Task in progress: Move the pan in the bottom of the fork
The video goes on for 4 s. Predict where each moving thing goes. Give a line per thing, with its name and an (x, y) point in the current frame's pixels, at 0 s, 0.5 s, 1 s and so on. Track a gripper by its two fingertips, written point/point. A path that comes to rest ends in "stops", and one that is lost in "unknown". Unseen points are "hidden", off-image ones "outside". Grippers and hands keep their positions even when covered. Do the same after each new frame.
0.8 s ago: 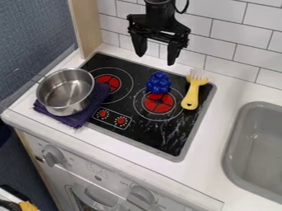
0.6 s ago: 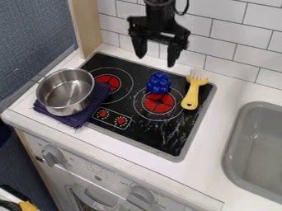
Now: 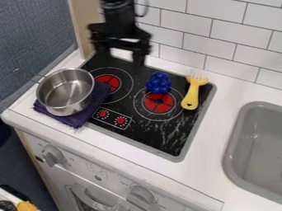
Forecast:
silver metal pan: (65, 92) (65, 92) (64, 93) (62, 93) (94, 85) (131, 84) (162, 118) (166, 128) (168, 130)
black robot gripper: (106, 64)/(137, 72) (78, 84)/(106, 93) (80, 91)/(99, 97) (82, 98)/(92, 101) (114, 93)/(121, 97) (151, 94)/(158, 100) (181, 133)/(189, 139) (184, 143)/(192, 150) (179, 138)/(205, 154)

